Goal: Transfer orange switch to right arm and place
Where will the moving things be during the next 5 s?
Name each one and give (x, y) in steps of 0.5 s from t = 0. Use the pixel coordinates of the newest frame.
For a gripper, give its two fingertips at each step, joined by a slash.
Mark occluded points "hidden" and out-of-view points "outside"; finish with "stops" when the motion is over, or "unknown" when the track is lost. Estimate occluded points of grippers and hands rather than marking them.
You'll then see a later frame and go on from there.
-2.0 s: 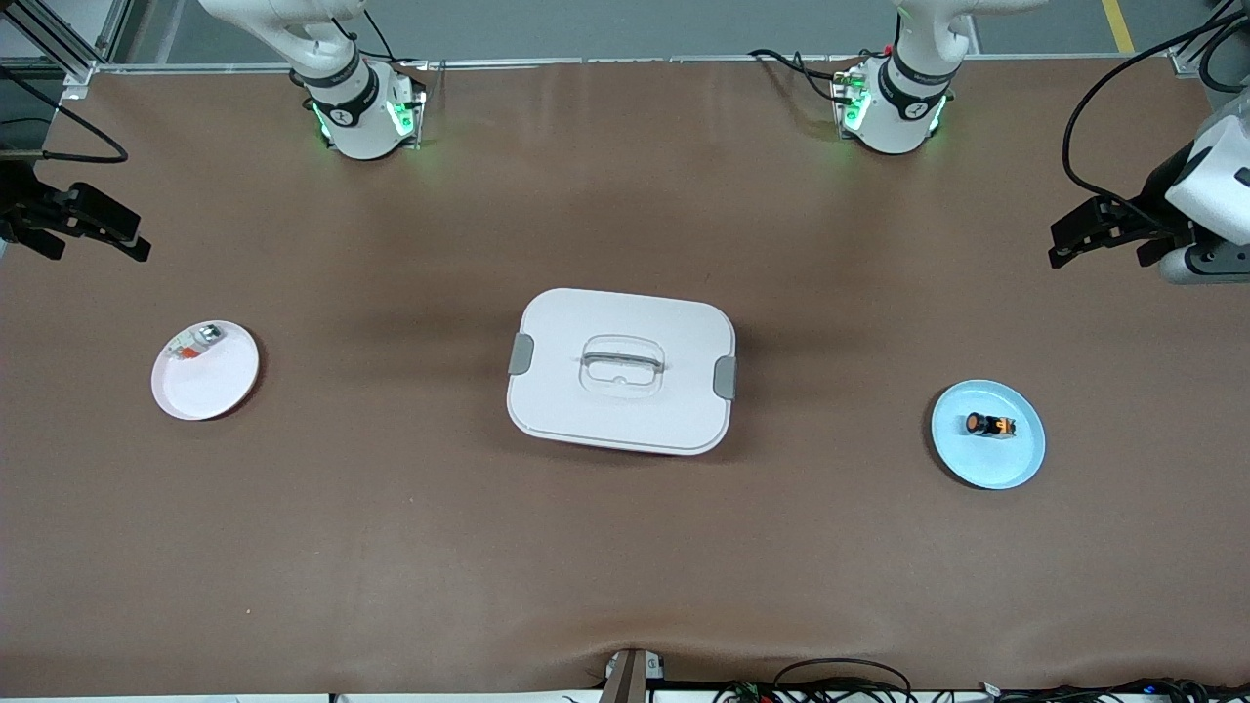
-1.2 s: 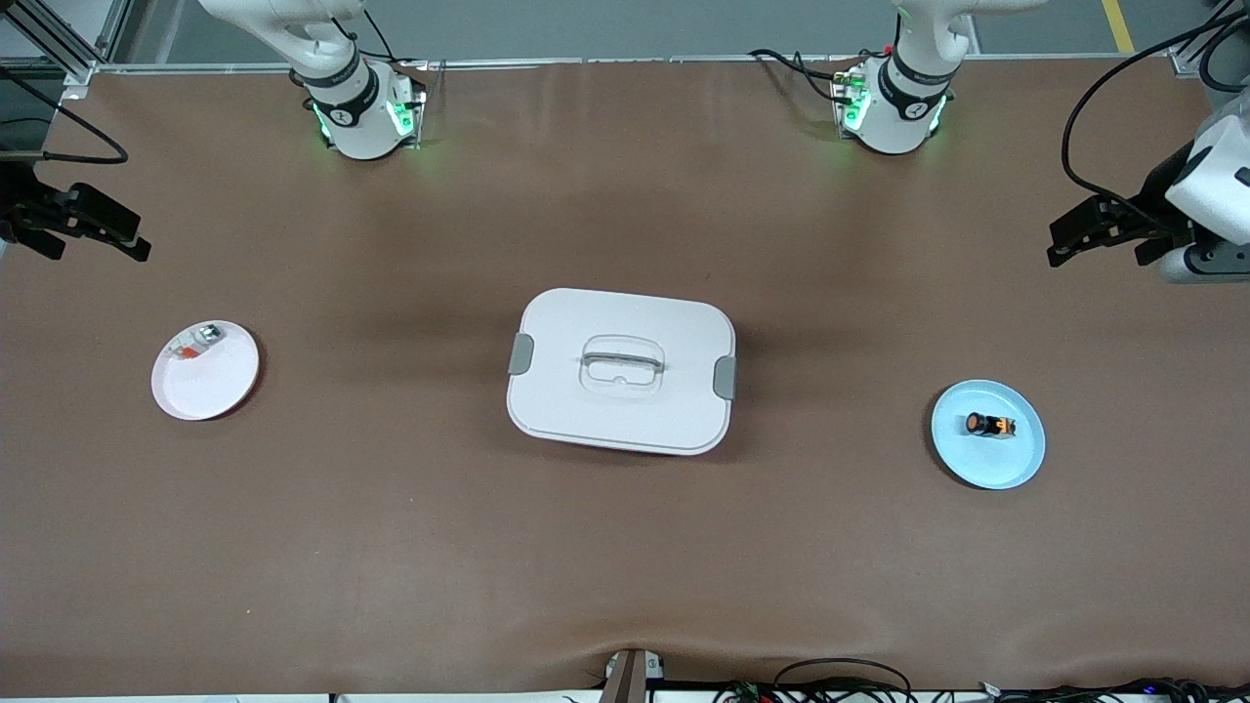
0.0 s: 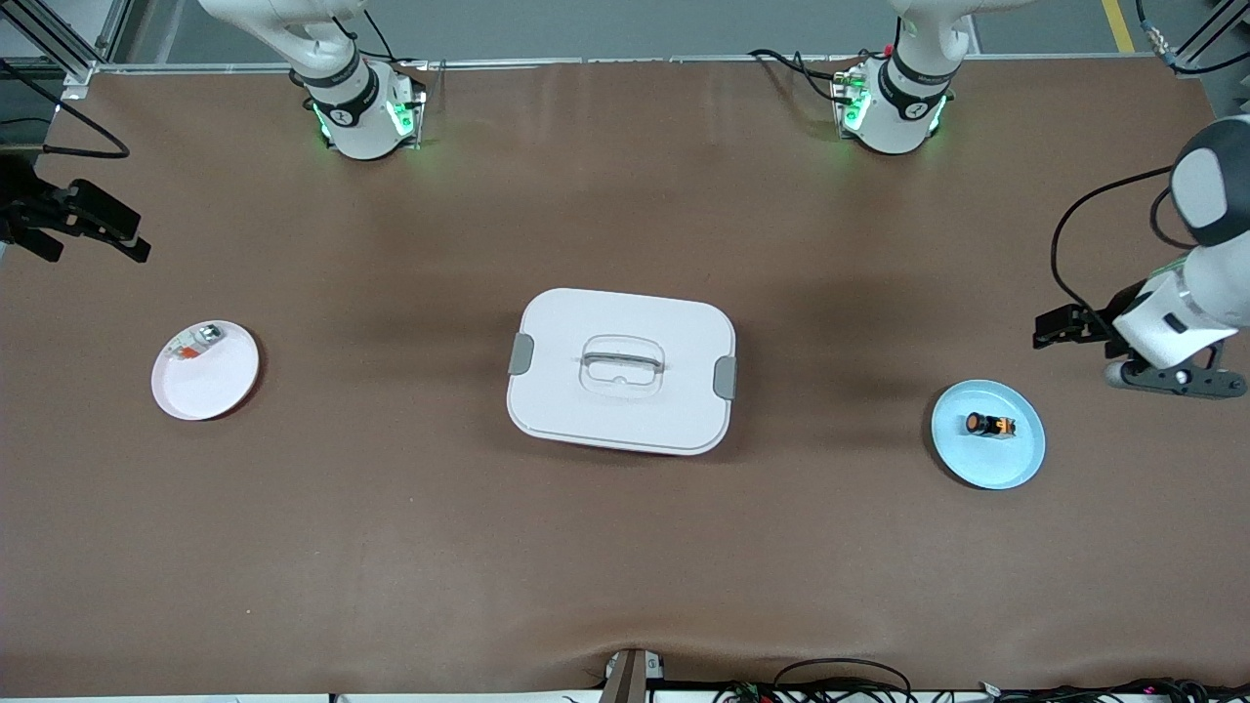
robot's left gripper: (1039, 343)/(1105, 351) (1018, 368)/(1079, 380) (1013, 384)/(1071, 397) (992, 401)/(1046, 414) (981, 411)/(1033, 423) (976, 413)/(1026, 427) (977, 414)/(1026, 426) (971, 417)/(1020, 429) (970, 419)/(1018, 431) stops

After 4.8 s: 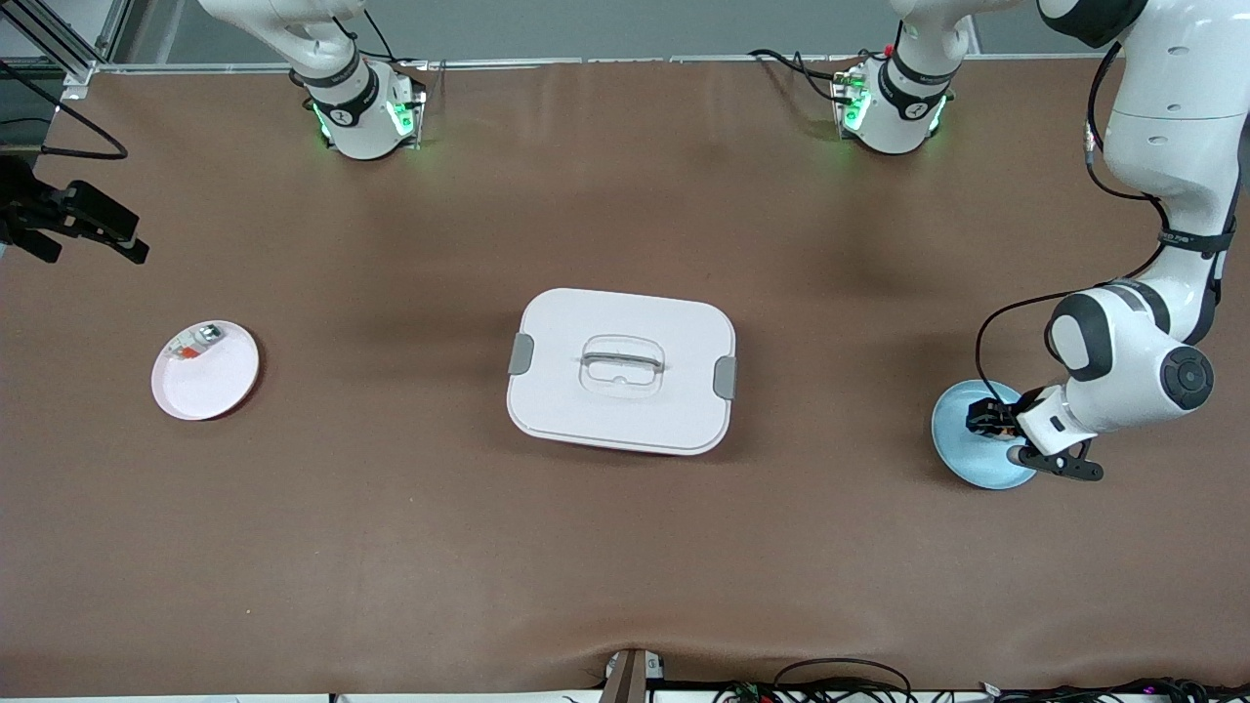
black and orange switch: (990, 422) (996, 407) (1001, 393) (975, 365) (910, 342) (833, 318) (754, 290) (680, 269) (614, 253) (574, 244) (559, 244)
robot's left gripper: (972, 423)/(1010, 432) (973, 425)/(1010, 434) (988, 409)/(1027, 417) (966, 363)/(1009, 365) (901, 347)/(944, 336) (813, 324)/(849, 297) (738, 298)/(762, 257) (660, 297)/(672, 250) (597, 288)/(601, 239) (564, 277)/(567, 230) (542, 272)/(547, 226)
robot's right gripper: (60, 255)/(141, 256) (57, 248)/(136, 252) (61, 243)/(139, 249) (66, 244)/(145, 249) (66, 245)/(145, 250) (56, 244)/(136, 250) (60, 248)/(142, 252) (74, 251)/(157, 253) (140, 259)/(222, 250) (263, 260)/(319, 241) (353, 274)/(394, 252)

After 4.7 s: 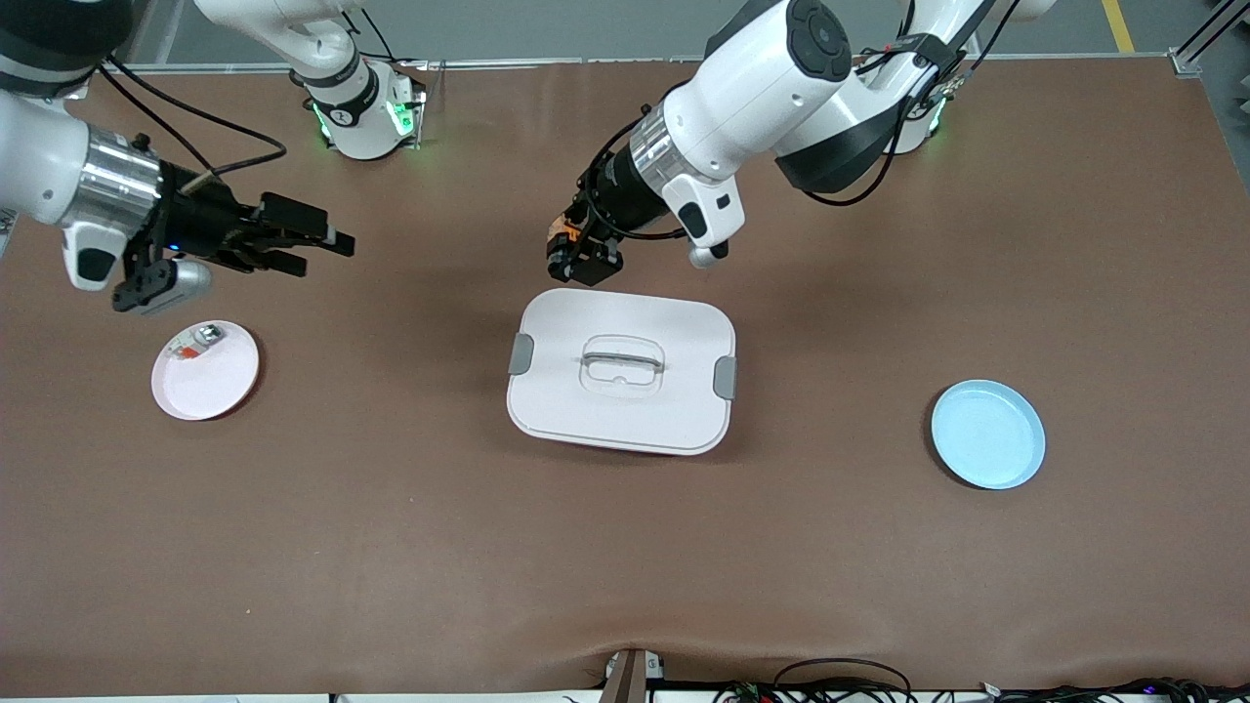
black and orange switch: (564, 242) (555, 245) (546, 248) (542, 249) (538, 250) (537, 250) (535, 250) (505, 264) (470, 280) (435, 297) (344, 307)
robot's left gripper: (557, 275)/(561, 228) (535, 274)/(540, 228) (534, 279)/(539, 233) (528, 280)/(533, 233) (526, 279)/(531, 233) (525, 278)/(530, 232) (524, 279)/(529, 233) (524, 280)/(530, 229) (531, 284)/(536, 221) (597, 293)/(601, 228) (680, 271)/(722, 227)
robot's right gripper: (307, 267)/(352, 248) (407, 274)/(447, 249) (469, 264)/(511, 238) (498, 254)/(542, 228) (509, 252)/(553, 226) (513, 261)/(554, 238) (533, 255)/(553, 244) (534, 256)/(554, 244) (518, 268)/(538, 253) (435, 293)/(457, 274) (333, 318)/(353, 295)

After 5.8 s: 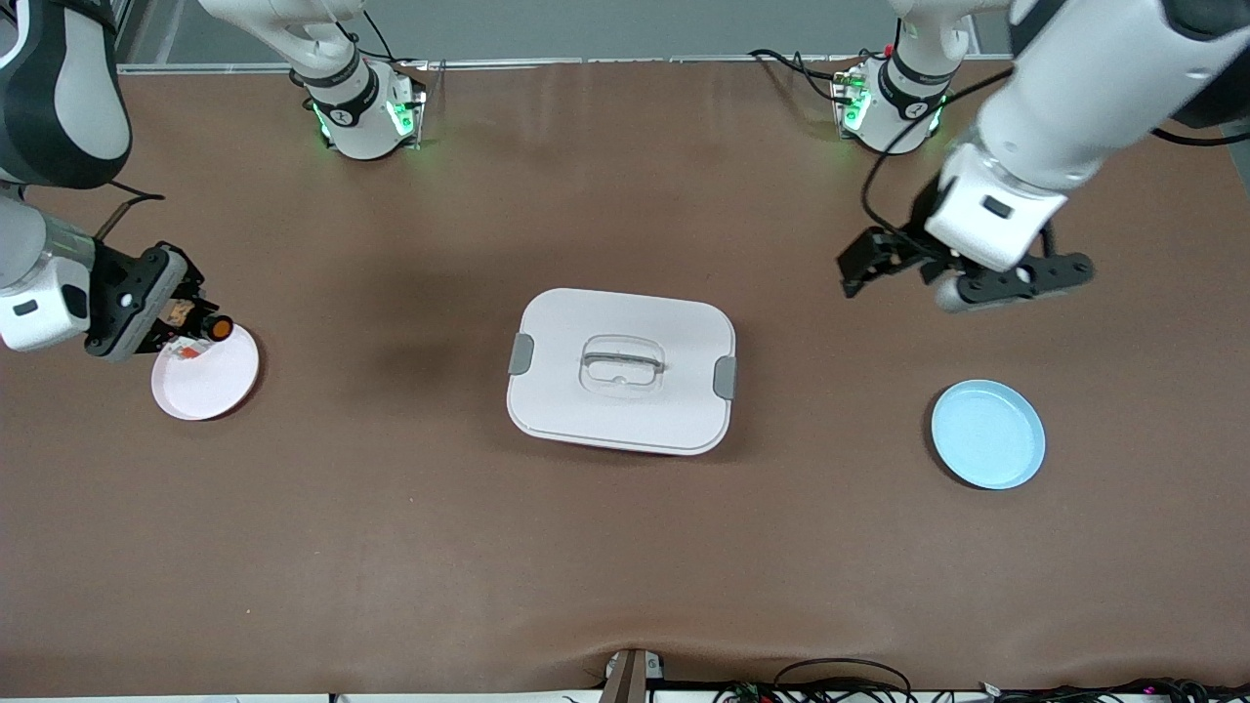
black and orange switch: (201, 322) (185, 339) (168, 355) (181, 362) (194, 369) (205, 375) stops
robot's left gripper: (850, 291)/(922, 279) (944, 305)/(1023, 305) (1004, 312)/(1089, 320) (1050, 320)/(1138, 324) (1067, 324)/(1153, 325) (1064, 324)/(1150, 326) (1056, 325)/(1141, 324) stops
robot's right gripper: (193, 334)/(209, 308) (152, 357)/(166, 332) (154, 369)/(165, 345) (166, 376)/(175, 354) (182, 383)/(189, 362) (196, 389)/(202, 368) (202, 393)/(207, 372) (195, 402)/(203, 369) (176, 408)/(188, 359) (139, 405)/(155, 351) (89, 375)/(120, 318)

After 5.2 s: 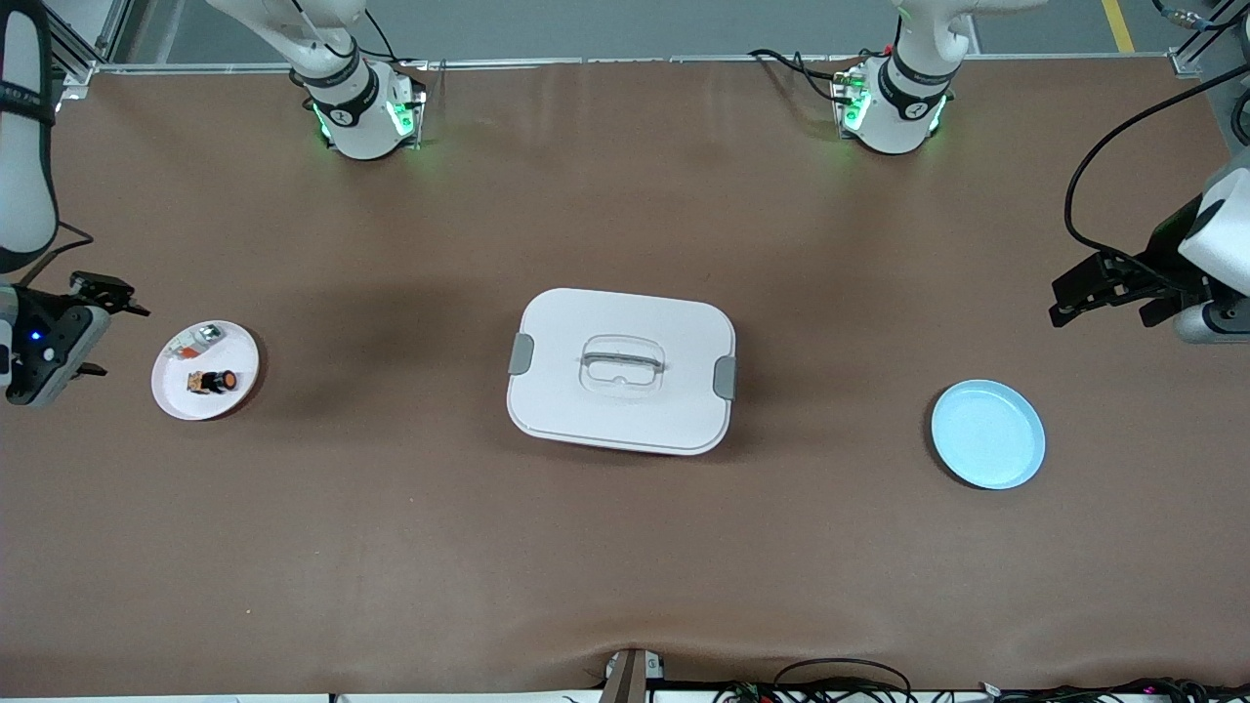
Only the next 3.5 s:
robot's right gripper: (99, 367)/(139, 313) (131, 350)/(186, 307) (142, 330)/(212, 312) (125, 323)/(201, 317) (89, 306)/(170, 303) (71, 280)/(153, 280) (48, 263)/(130, 264) (37, 260)/(121, 262)

